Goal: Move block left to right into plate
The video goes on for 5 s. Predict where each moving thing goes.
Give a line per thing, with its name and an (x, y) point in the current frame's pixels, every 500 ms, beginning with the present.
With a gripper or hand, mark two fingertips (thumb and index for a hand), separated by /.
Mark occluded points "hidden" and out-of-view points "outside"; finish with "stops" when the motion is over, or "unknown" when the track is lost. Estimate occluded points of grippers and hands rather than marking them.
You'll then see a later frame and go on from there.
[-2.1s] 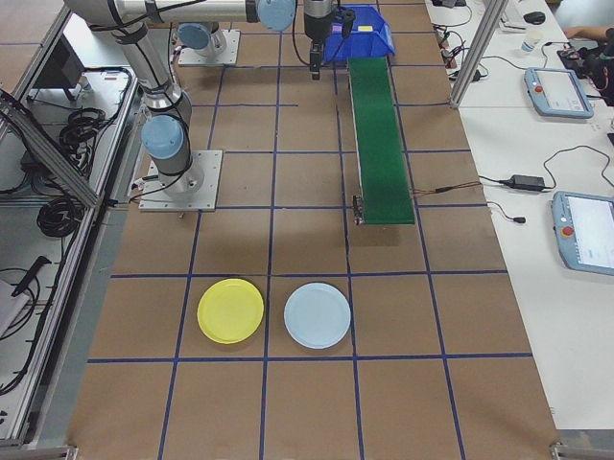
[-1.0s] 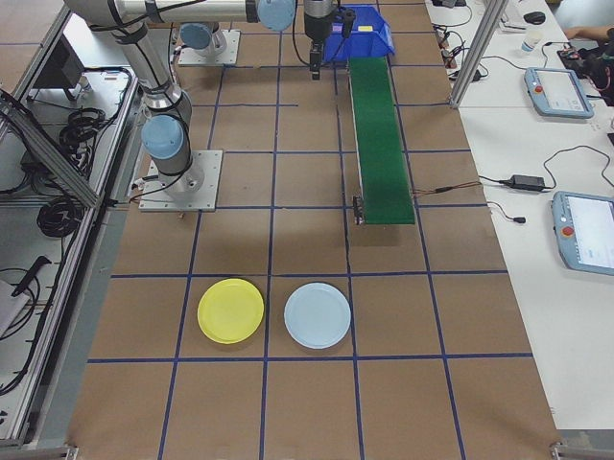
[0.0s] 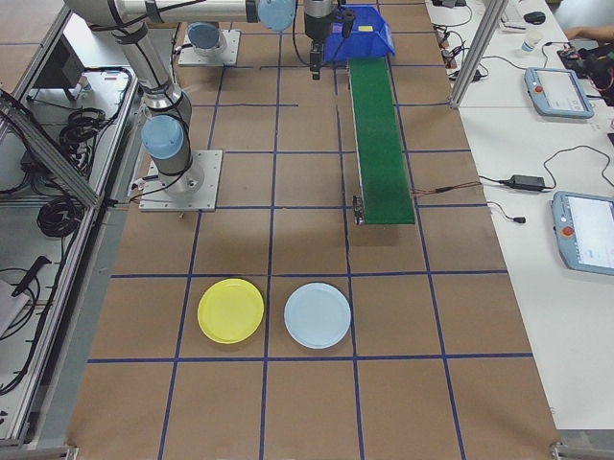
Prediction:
purple block: hidden hidden hidden hidden hidden hidden hidden hidden (373, 49) (373, 59) (373, 68)
robot's left gripper: outside/(345, 5) (350, 3)/(348, 14) (350, 14)/(348, 25) (345, 26)/(343, 37) (340, 36)/(339, 40) (351, 14)/(350, 18) outside (367, 26)/(367, 30) (373, 42)/(372, 53) (372, 39)/(372, 52) (367, 9)/(368, 22)

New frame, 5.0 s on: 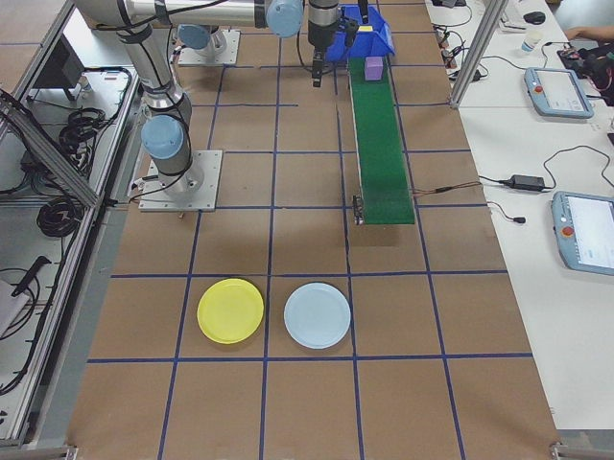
purple block: (373, 68) (374, 74) (375, 78) hidden hidden (378, 96) (379, 101) (380, 107) (381, 113) hidden hidden
yellow block: (366, 34) (366, 34) (366, 34) (366, 34) (366, 34) (366, 34) (370, 21) (375, 5) (371, 27) (370, 47) (371, 59)
robot's left gripper: (367, 12)/(368, 25) outside/(364, 12) (365, 11)/(366, 23) (367, 19)/(369, 31) (368, 27)/(370, 38) (369, 37)/(370, 41) (374, 24)/(375, 29) outside/(380, 3) (374, 27)/(374, 31) (375, 46)/(375, 55) (375, 47)/(375, 58)
robot's right gripper: (322, 69)/(318, 87) (326, 81)/(322, 97) (342, 95)/(338, 112) (367, 117)/(364, 140) (379, 134)/(377, 159) (378, 141)/(377, 167) (377, 145)/(377, 170) (378, 147)/(378, 173) (379, 147)/(379, 173) stops

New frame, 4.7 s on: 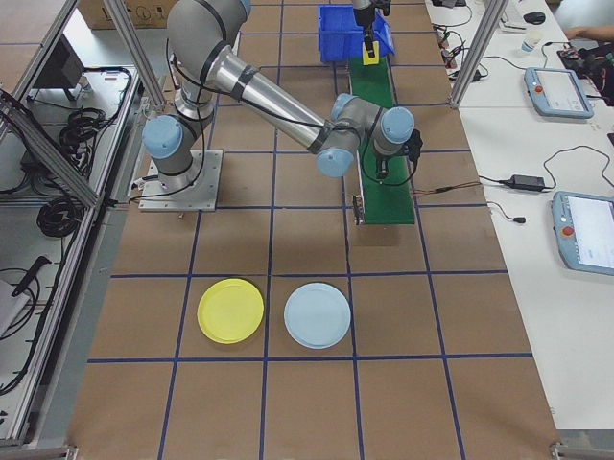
purple block: hidden hidden hidden hidden (385, 155) (385, 159) (387, 166) (388, 172) (389, 177) (381, 197) (361, 235)
yellow block: (370, 54) (371, 62) (371, 69) (372, 75) (373, 80) (374, 85) (374, 90) (375, 95) (376, 101) (377, 106) (378, 113)
robot's left gripper: (375, 48)/(374, 58) (376, 39)/(375, 50) outside/(349, 9) outside stops
robot's right gripper: (380, 146)/(380, 172) (386, 149)/(386, 175) (389, 150)/(390, 176) (388, 151)/(389, 177) (387, 151)/(388, 177) (387, 151)/(388, 177) (387, 151)/(388, 177) (386, 154)/(387, 178) (384, 170)/(384, 180) (384, 177)/(383, 184) (363, 219)/(364, 227)

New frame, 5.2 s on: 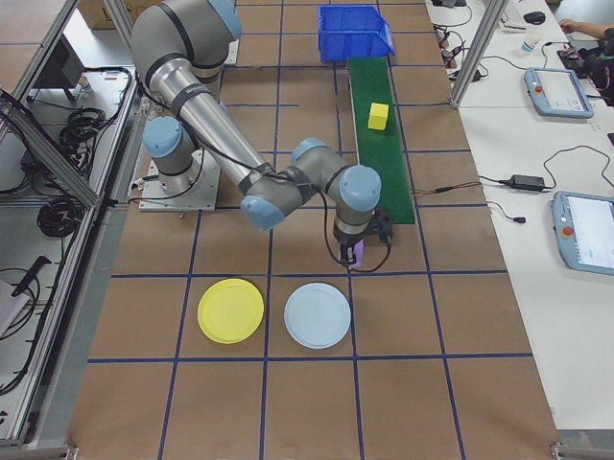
purple block: (352, 253) (334, 277) (317, 302) (303, 320) stops
yellow block: (378, 116) (379, 123) (380, 129) (381, 134) hidden hidden hidden (384, 165) (385, 170) (386, 176) (384, 183)
robot's right gripper: (341, 250)/(342, 260) (305, 296)/(308, 322) (301, 299)/(305, 332) (323, 266)/(328, 298) (366, 199)/(368, 227) (383, 169)/(379, 196) (388, 160)/(382, 187) (391, 155)/(387, 182) (391, 155)/(386, 182) (392, 164)/(388, 184) (389, 171)/(386, 185)

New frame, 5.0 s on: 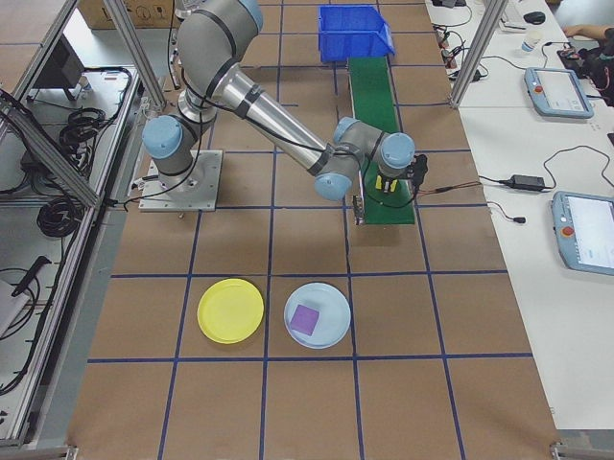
yellow block: (387, 180) (351, 210) (315, 239) (284, 263) (256, 282) (228, 301) (214, 310) stops
human hand: (569, 35)/(563, 33) (569, 35)/(564, 33) (569, 35)/(564, 33) (569, 35)/(564, 34) (569, 35)/(564, 34) (569, 35)/(564, 34) (569, 36)/(565, 34) (570, 37)/(566, 35) (567, 33)/(561, 28) (561, 26)/(555, 16) outside
robot's right gripper: (389, 171)/(387, 184) (376, 170)/(374, 184) (331, 214)/(330, 229) (261, 267)/(260, 285) (217, 289)/(216, 318) (216, 291)/(213, 325) (229, 287)/(226, 321) (265, 242)/(264, 275) (282, 157)/(277, 185) (308, 93)/(305, 114) (316, 50)/(313, 70)

